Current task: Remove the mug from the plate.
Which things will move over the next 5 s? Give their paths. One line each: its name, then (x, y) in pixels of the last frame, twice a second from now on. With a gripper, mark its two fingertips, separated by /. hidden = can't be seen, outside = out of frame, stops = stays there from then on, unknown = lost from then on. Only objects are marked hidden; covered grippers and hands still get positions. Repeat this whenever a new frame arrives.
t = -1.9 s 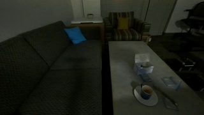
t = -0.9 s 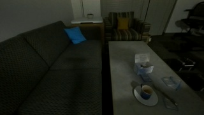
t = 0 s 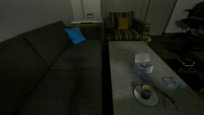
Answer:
gripper: outside outside outside outside outside outside outside (170, 9)/(172, 14) (154, 23)/(156, 28) (150, 29)/(152, 34) (146, 32)/(147, 37)

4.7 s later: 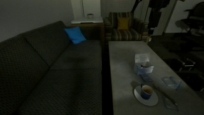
gripper: (149, 28)/(150, 34) (144, 38)/(145, 43) (139, 52)/(138, 57) (141, 53)/(138, 58) (143, 62)/(136, 67) (143, 66)/(137, 72) (146, 70)/(139, 75) (149, 78)/(140, 82) (149, 85)/(140, 88) (147, 86)/(137, 88) (146, 85)/(136, 86)

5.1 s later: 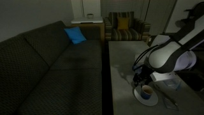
blue mug: (146, 92) (146, 92) (146, 92) (146, 92) (146, 92) (146, 92) (146, 92) (146, 92) (146, 92) (146, 90) (146, 87)
gripper: (145, 85)/(136, 86) (144, 84)/(136, 85) (142, 83)/(138, 84) (140, 84)/(140, 84) (141, 84)/(140, 84) (144, 84)/(137, 84) (147, 85)/(135, 86) (144, 87)/(138, 87) (142, 86)/(140, 86) (144, 85)/(142, 85) (142, 82)/(140, 82)

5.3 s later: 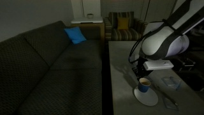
blue mug: (144, 85) (140, 84) (135, 86) (133, 89) (133, 89) (132, 90) (133, 91) (133, 93) (133, 94) (135, 96) (138, 100)
gripper: (140, 80)/(139, 80) (136, 78)/(135, 79) (131, 82)/(130, 82) (129, 84)/(128, 84) (129, 84)/(127, 84) (129, 84)/(127, 85) (129, 86)/(128, 86) (130, 87)/(128, 87) (130, 88)/(128, 88) (132, 92)/(129, 93) (139, 98)/(129, 101)

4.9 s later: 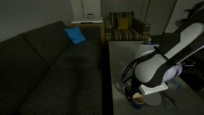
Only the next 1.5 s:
gripper: (138, 98)/(130, 101) (138, 94)/(127, 97) (132, 84)/(121, 87) (126, 77)/(116, 80)

